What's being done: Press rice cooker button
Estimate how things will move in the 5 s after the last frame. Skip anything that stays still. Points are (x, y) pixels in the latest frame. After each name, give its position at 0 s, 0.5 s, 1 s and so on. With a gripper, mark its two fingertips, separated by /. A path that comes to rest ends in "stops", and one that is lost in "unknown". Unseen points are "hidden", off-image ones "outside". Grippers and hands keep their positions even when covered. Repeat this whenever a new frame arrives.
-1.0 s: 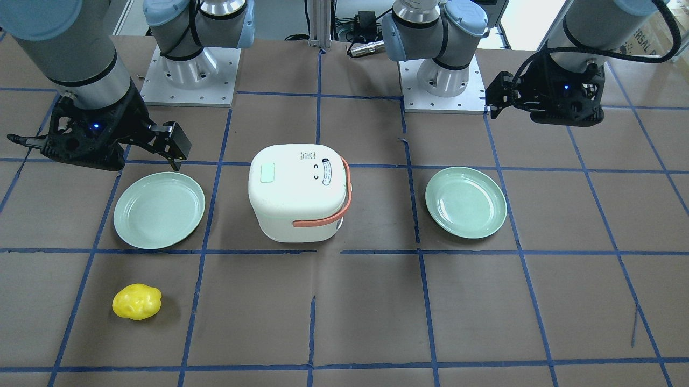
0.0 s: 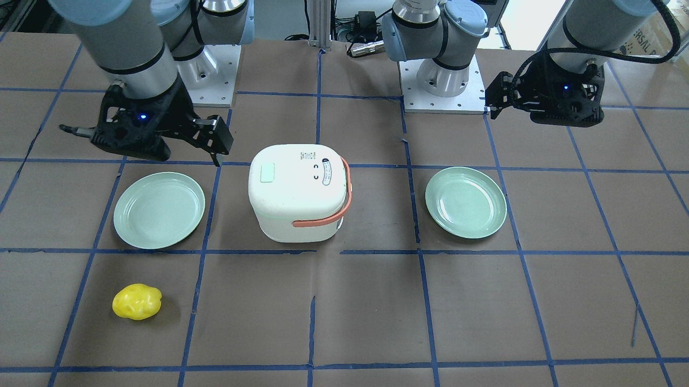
robot's right gripper: (216, 163)/(165, 154) (258, 160)/(220, 153) (263, 155)/(253, 154) (266, 166)/(260, 166) (267, 167)/(266, 167) (267, 166)/(266, 166) (267, 167)/(266, 167) (268, 169)/(266, 169) (269, 172)/(266, 172) (262, 158)/(259, 158) (246, 147)/(244, 147)

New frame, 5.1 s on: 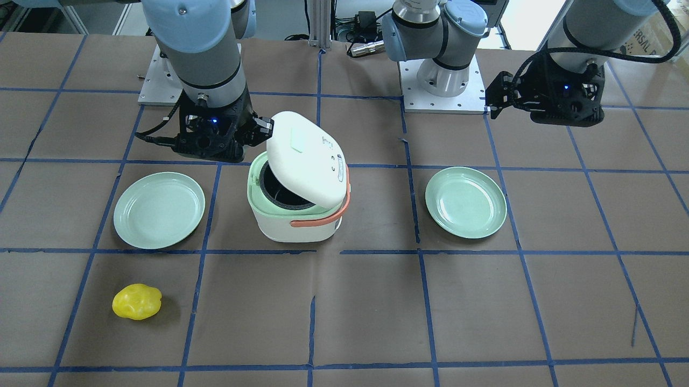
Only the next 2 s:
robot's right gripper: (241, 152)/(238, 152) (207, 196)/(171, 200) (191, 194)/(132, 201) (196, 161)/(138, 165) (201, 155)/(146, 156)

